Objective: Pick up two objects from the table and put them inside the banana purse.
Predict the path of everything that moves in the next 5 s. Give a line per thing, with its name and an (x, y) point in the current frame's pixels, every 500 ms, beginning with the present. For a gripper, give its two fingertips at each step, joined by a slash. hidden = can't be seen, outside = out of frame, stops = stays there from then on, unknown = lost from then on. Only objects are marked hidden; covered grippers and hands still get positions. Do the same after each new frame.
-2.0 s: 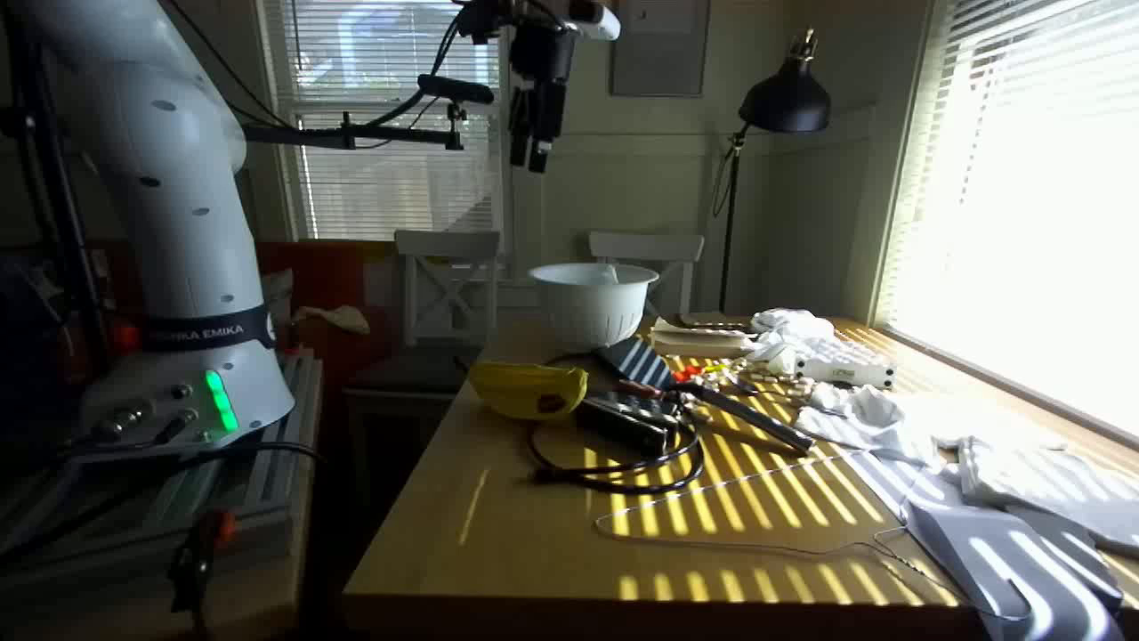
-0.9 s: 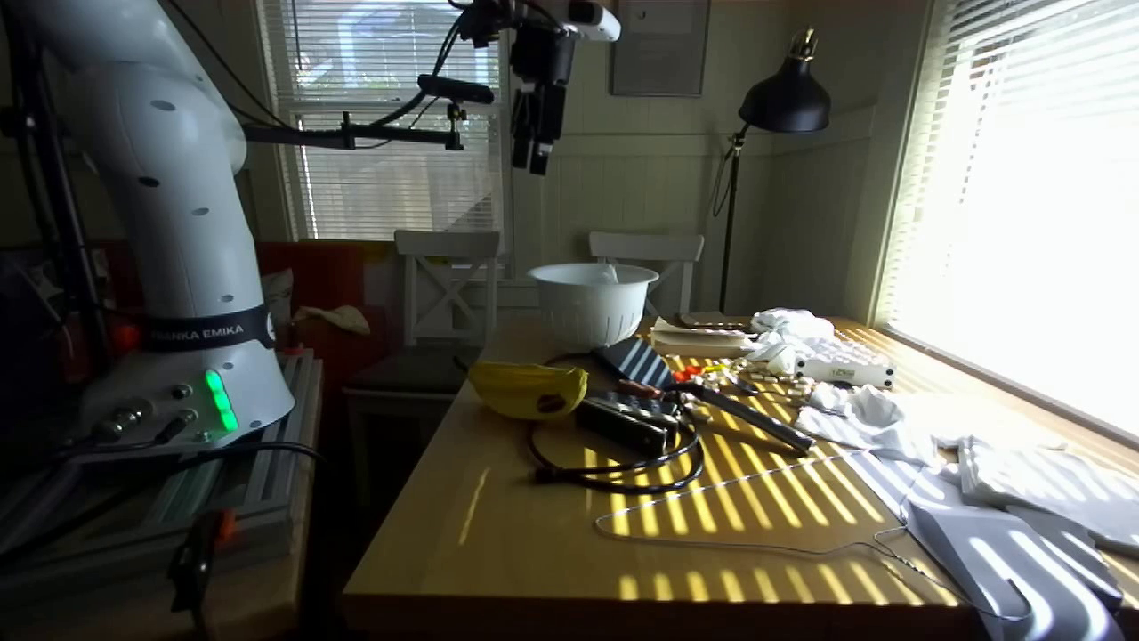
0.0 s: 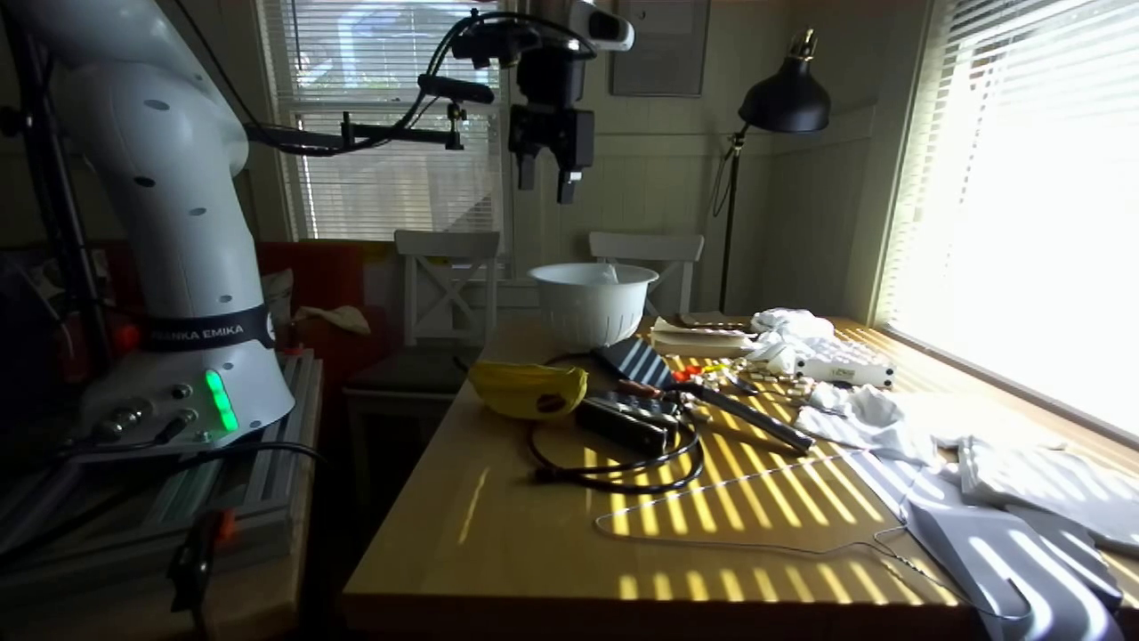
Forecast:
gripper: (565, 203)/(529, 191) (565, 203)/(528, 192) (589, 209)/(553, 198) (700, 235)/(646, 227) (740, 254)/(682, 248) (742, 252)/(683, 246) (708, 311)/(660, 298) (690, 361)/(649, 344) (710, 361)/(672, 345) (712, 391)/(679, 370) (730, 391)/(697, 368)

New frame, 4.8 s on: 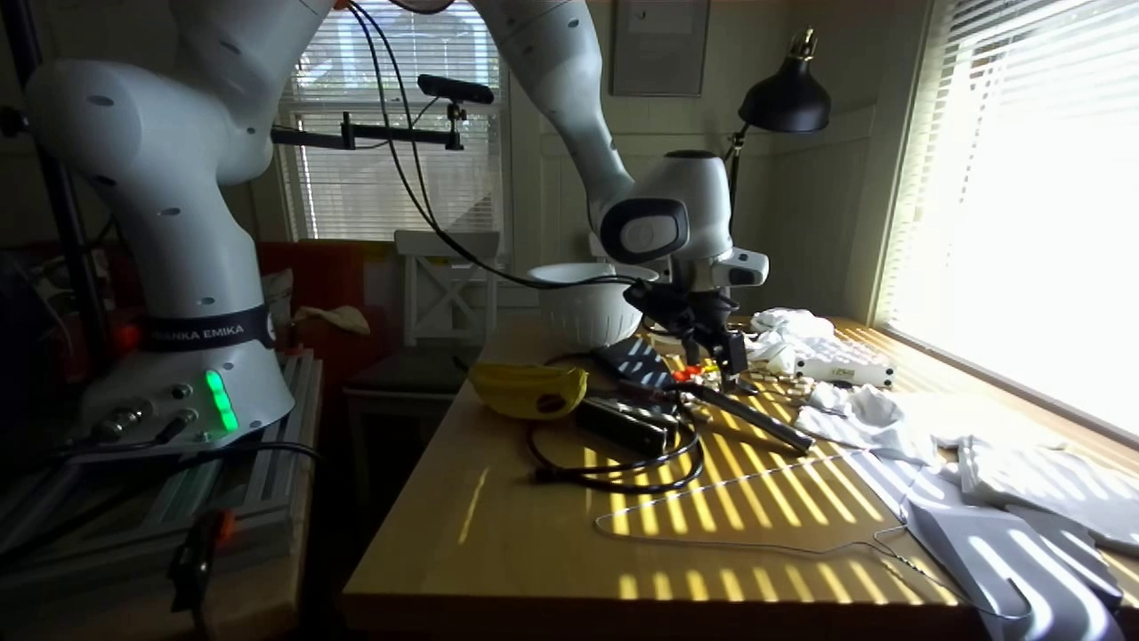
gripper: (727, 390)/(694, 367) (729, 394)/(695, 371) (725, 387)/(689, 366) (720, 397)/(687, 378) (720, 396)/(696, 382) (718, 395)/(696, 384) (716, 393)/(706, 388) (725, 376)/(715, 371) (720, 360)/(710, 355) (709, 383)/(693, 373) (717, 393)/(685, 372)

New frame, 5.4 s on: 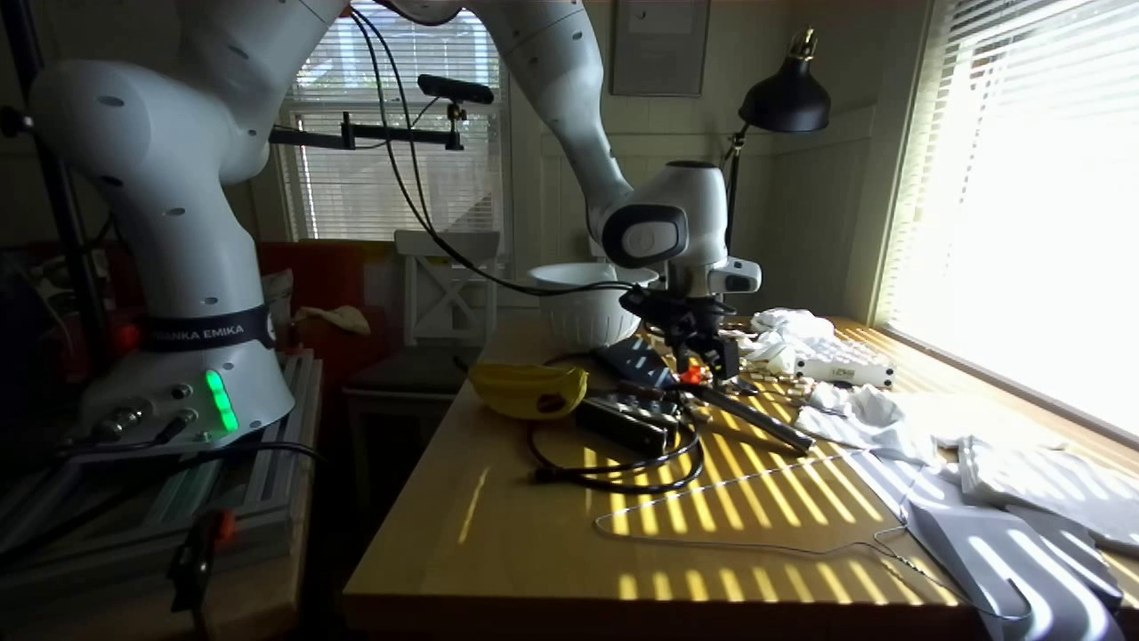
small silver wrapped candy: (708, 377) (708, 377) (708, 377) (706, 380) (702, 381) (702, 374) (676, 353) (636, 326) (596, 299) (574, 304) (553, 313)
gripper: (718, 395)/(685, 374) (727, 390)/(687, 375) (724, 392)/(683, 376) (718, 399)/(687, 386) (715, 398)/(703, 393) (711, 390)/(700, 385) (708, 356)/(697, 350) (668, 328)/(656, 321) (607, 299)/(597, 292) (572, 298)/(563, 291) (555, 317)/(546, 309)

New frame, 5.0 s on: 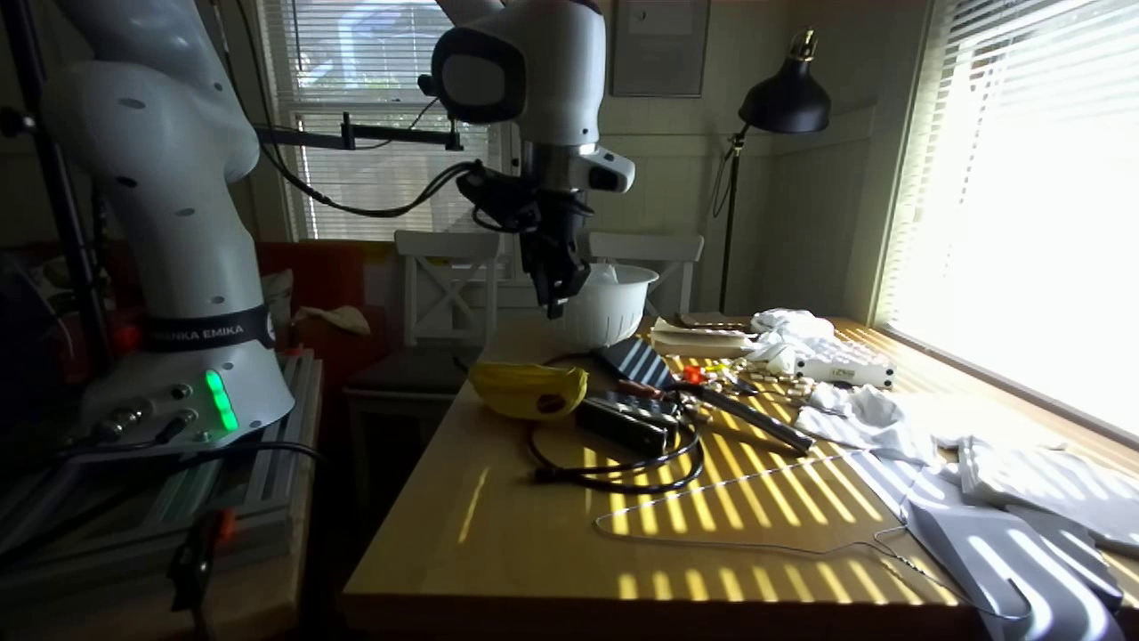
yellow banana purse: (529, 390) (529, 390) (529, 389) (529, 388) (529, 388) (530, 388) (544, 387) (588, 378) (626, 369) (620, 366) (617, 363)
small silver wrapped candy: (553, 313) (515, 337) (518, 352) (525, 368) hidden hidden hidden hidden hidden hidden hidden
gripper: (555, 317)/(546, 309) (516, 342)/(507, 333) (508, 358)/(499, 349) (527, 375)/(516, 367) (548, 377)/(536, 371) (543, 389)/(530, 384) (567, 391)/(530, 378) (620, 376)/(571, 374) (657, 365)/(611, 369) (622, 359)/(581, 353) (660, 306)/(620, 306)

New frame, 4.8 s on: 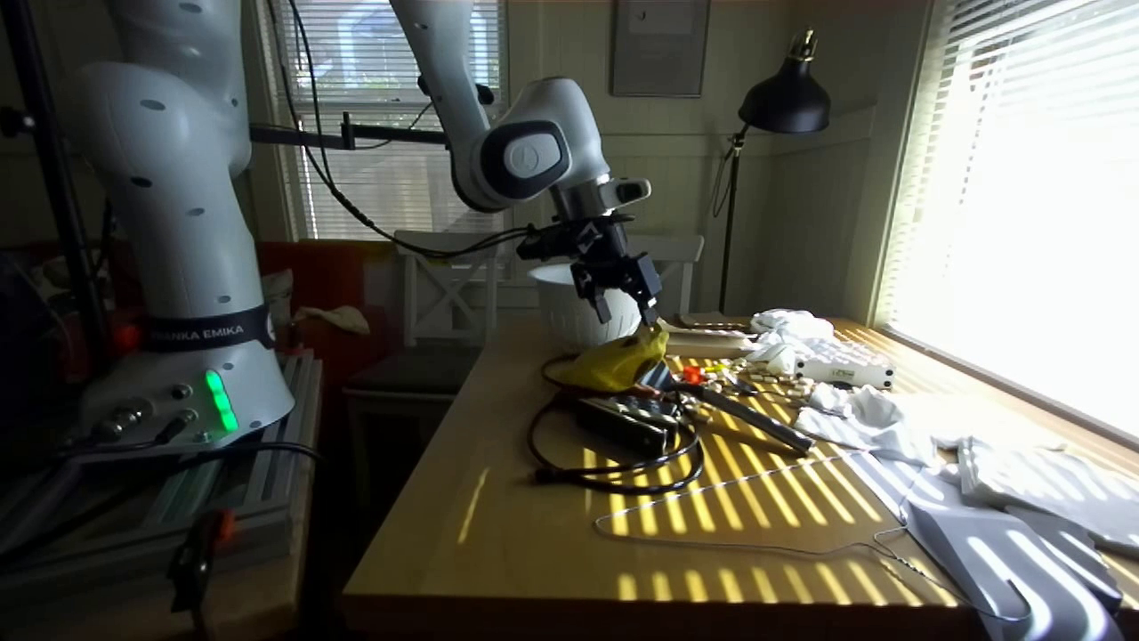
gripper: (649, 324)/(608, 322) (659, 301)/(622, 300) (678, 320)/(643, 314) (671, 334)/(639, 322) (720, 325)/(686, 311) (732, 337)/(698, 322) (719, 365)/(692, 350) (713, 389)/(689, 371) (725, 388)/(701, 372) (716, 384)/(706, 378) (717, 382)/(713, 380)

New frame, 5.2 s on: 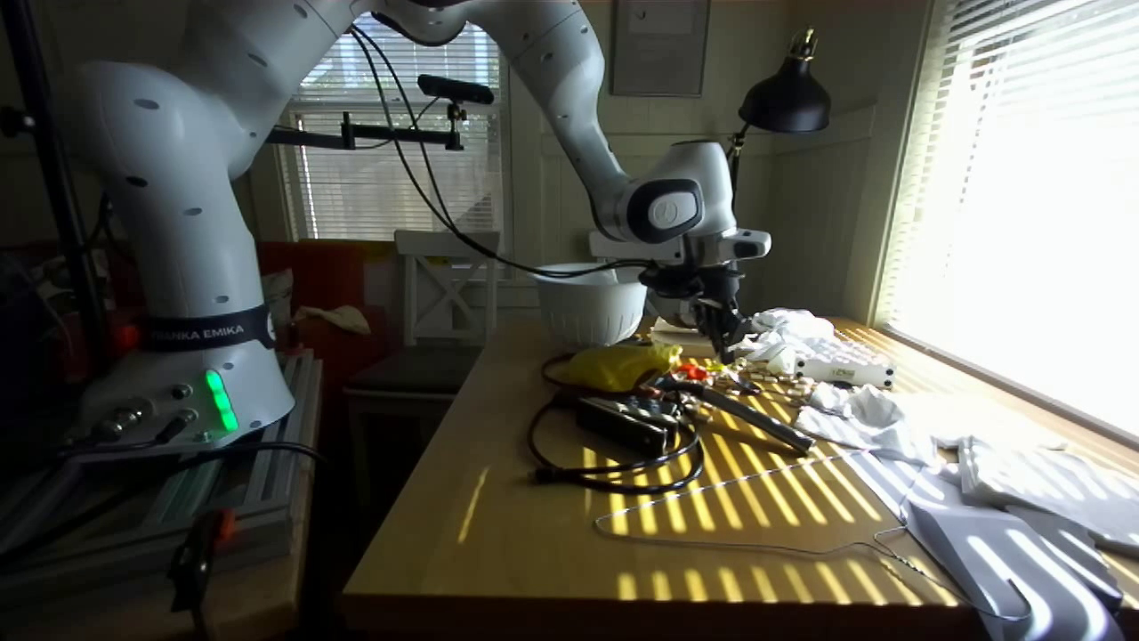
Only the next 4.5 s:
small gold wrapped candy: (726, 361) (716, 305) (669, 288) (650, 314) (635, 338) (643, 346) hidden hidden hidden hidden
gripper: (727, 364)/(724, 363) (724, 307)/(720, 305) (677, 291)/(673, 288) (638, 301)/(635, 298) (629, 338)/(626, 336) (642, 347)/(639, 344) (655, 337)/(653, 334) (657, 350)/(654, 347) (659, 360)/(655, 357) (656, 342)/(652, 340)

